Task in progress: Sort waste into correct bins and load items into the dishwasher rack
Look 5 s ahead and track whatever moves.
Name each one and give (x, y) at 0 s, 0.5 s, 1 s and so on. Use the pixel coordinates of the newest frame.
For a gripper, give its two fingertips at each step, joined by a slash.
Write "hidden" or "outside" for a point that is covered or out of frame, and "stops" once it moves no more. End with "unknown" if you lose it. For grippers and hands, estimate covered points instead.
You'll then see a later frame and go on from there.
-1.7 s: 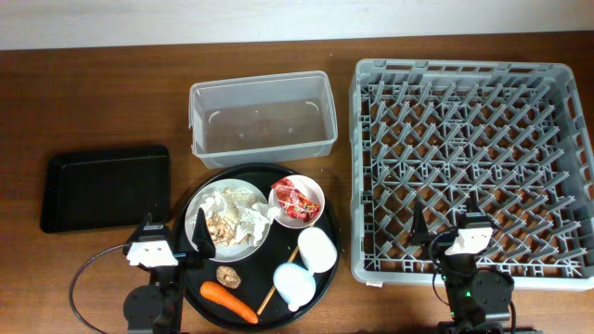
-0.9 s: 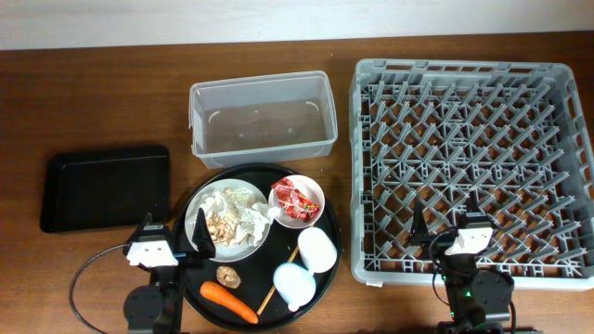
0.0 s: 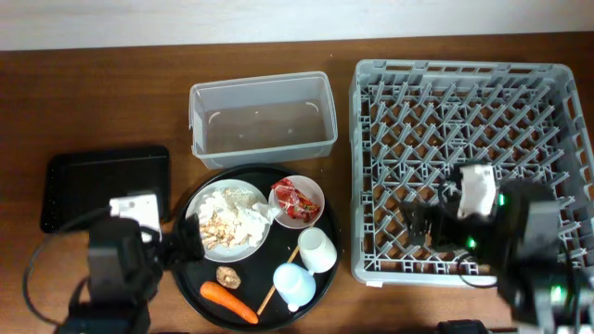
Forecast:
twisted white napkin: (214, 202) (214, 202) (213, 201) (226, 98) (242, 124) (250, 139) (246, 138) (244, 137) (243, 135) hidden hidden
crumpled white napkin: (255, 221) (255, 221) (255, 221) (255, 221) (255, 221) (255, 221) hidden hidden hidden hidden (267, 119)
robot's left gripper: (143, 226)/(196, 220) (188, 208)/(228, 202) (208, 209)/(208, 209) (226, 113)/(226, 113) (236, 203)/(277, 205) (262, 217)/(262, 217) (247, 112)/(250, 112) (228, 104)/(263, 104) (228, 113)/(271, 122) (227, 114)/(269, 123) (256, 125)/(287, 148)
robot's right gripper: (402, 207)/(448, 201) (408, 203)/(455, 205) (409, 203)/(457, 206) (409, 203)/(457, 206) (410, 203)/(457, 206) (410, 204)/(457, 207) stops

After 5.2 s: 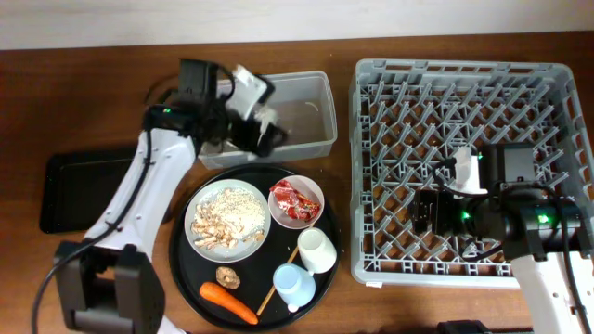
crumpled white napkin: (267, 119) hidden (312, 121) (311, 123) (311, 123) (314, 132) (317, 138) (283, 112) hidden hidden (265, 125)
red wrapper: (294, 200) (294, 200) (294, 200) (294, 200) (294, 200) (294, 200) (294, 200) (294, 200) (294, 200) (296, 201) (270, 178)
robot's left gripper: (246, 122)/(281, 139) (266, 109)/(300, 118) (303, 111)/(298, 127) (286, 97)/(304, 110) (269, 113)/(295, 119) (285, 148)/(315, 159) (301, 149)/(302, 150) (275, 109)/(275, 109) (235, 129)/(261, 136) (275, 176)/(299, 190) (282, 147)/(282, 147)
robot's right gripper: (410, 209)/(458, 213) (386, 190)/(426, 183) (307, 150)/(325, 123) (322, 131)/(322, 131) (324, 129)/(324, 129) (334, 139)/(335, 139) (323, 153)/(324, 153) (326, 173)/(358, 162) (397, 207)/(448, 206) (412, 204)/(463, 210) (412, 205)/(464, 211)

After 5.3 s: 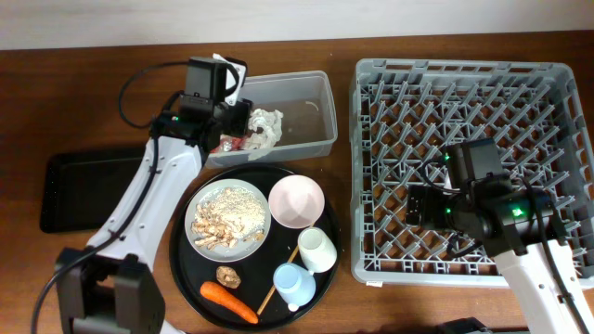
white cup: (316, 250) (316, 250) (317, 250) (318, 250) hidden (567, 220) (555, 225) (543, 229) stops
light blue cup: (294, 284) (294, 284) (294, 284) (295, 284) (297, 283) (297, 283) (297, 283) (297, 283) hidden (564, 181) (564, 190)
robot's left gripper: (219, 101)/(243, 108) (210, 185)/(244, 190) (139, 213)/(185, 197) stops
robot's right gripper: (412, 205)/(464, 212) (405, 208)/(455, 212) (300, 246)/(339, 226) (303, 244)/(329, 237) (398, 172)/(429, 176) (580, 198)/outside (531, 196)/(563, 236) (310, 245)/(345, 222) (285, 280)/(304, 265) (508, 142)/(535, 156) (577, 175)/outside

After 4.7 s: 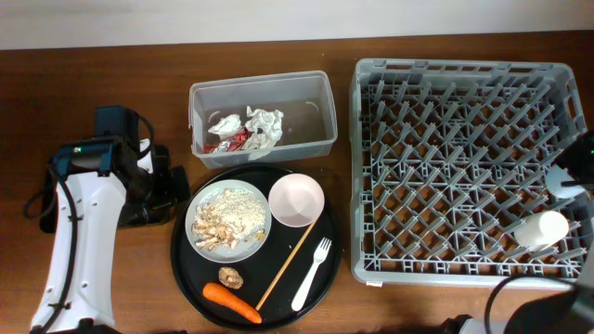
light blue cup: (564, 181) (563, 197) (565, 197) (565, 198) (565, 198) (565, 198) (565, 198) (565, 198) hidden hidden hidden
pink bowl: (296, 200) (296, 200) (296, 200) (296, 200) (295, 205) (483, 109) (559, 81) (526, 101) (507, 108) (502, 110) (502, 110)
robot's left gripper: (139, 215)/(187, 198) (139, 215)/(187, 198) (139, 215)/(187, 198) (139, 215)/(187, 198) (139, 215)/(187, 198) (139, 214)/(187, 197) (139, 215)/(187, 198) (139, 215)/(187, 198) (139, 215)/(187, 198) (139, 215)/(187, 198) (246, 214)/(290, 220)
robot's right gripper: (572, 160)/(592, 180) (565, 175)/(592, 203) (453, 133)/(492, 143) (306, 196)/(334, 187) (314, 203)/(320, 201) (487, 83)/(487, 83) (573, 89)/(573, 89) (532, 108)/(542, 108) (494, 131)/(521, 132) (382, 175)/(424, 173) (370, 200)/(417, 201)

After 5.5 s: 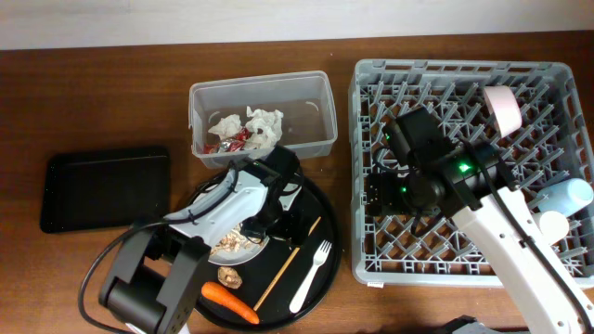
grey plate: (228, 224) (228, 224) (228, 224) (228, 224) (228, 224) (226, 223) (217, 222) (182, 175) (161, 162) (148, 141) (111, 140)
rice and food scraps: (228, 223) (228, 223) (228, 223) (228, 223) (228, 223) (226, 222) (217, 218) (180, 173) (155, 181) (141, 184) (141, 184)
robot's left gripper: (267, 238)/(306, 246) (251, 235)/(289, 247) (256, 236)/(294, 251) (261, 243)/(290, 257) (258, 238)/(290, 248) (263, 246)/(276, 254) (253, 242)/(253, 242) (230, 195)/(230, 195) (182, 157)/(182, 157) (151, 132)/(151, 132) (102, 131)/(102, 131)
robot's right gripper: (373, 200)/(422, 201) (374, 201)/(422, 202) (374, 201)/(422, 202) (374, 201)/(422, 202) (374, 201)/(422, 203) (374, 202)/(422, 203) (403, 203)/(455, 206) (484, 206)/(541, 230) (473, 197)/(522, 220) stops

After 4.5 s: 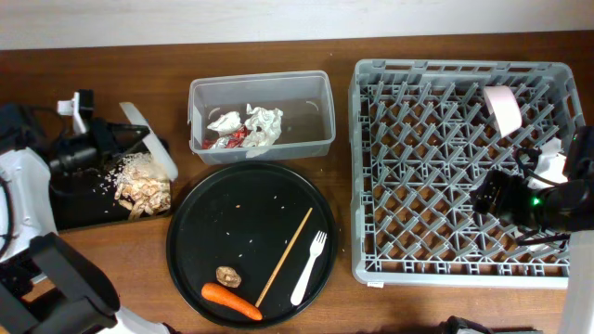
grey plate: (148, 141) (111, 140) (226, 201) (253, 224) (254, 226) (254, 225) (326, 152) (393, 128) (456, 121) stops
wooden chopstick: (284, 257) (284, 257) (284, 257) (294, 264) stops
robot's left gripper: (151, 132)/(151, 132) (102, 131)/(102, 131) (251, 197)/(251, 197) (274, 233)/(297, 244) (118, 234)/(162, 206) stops
robot's right gripper: (473, 197)/(523, 221) (473, 197)/(523, 221) (472, 198)/(522, 221) (472, 199)/(521, 222) (323, 220)/(365, 203) (280, 223)/(307, 219) (334, 185)/(334, 185) (558, 106)/(559, 106) (474, 129)/(493, 129) (527, 122)/(530, 123) (482, 123)/(482, 123)

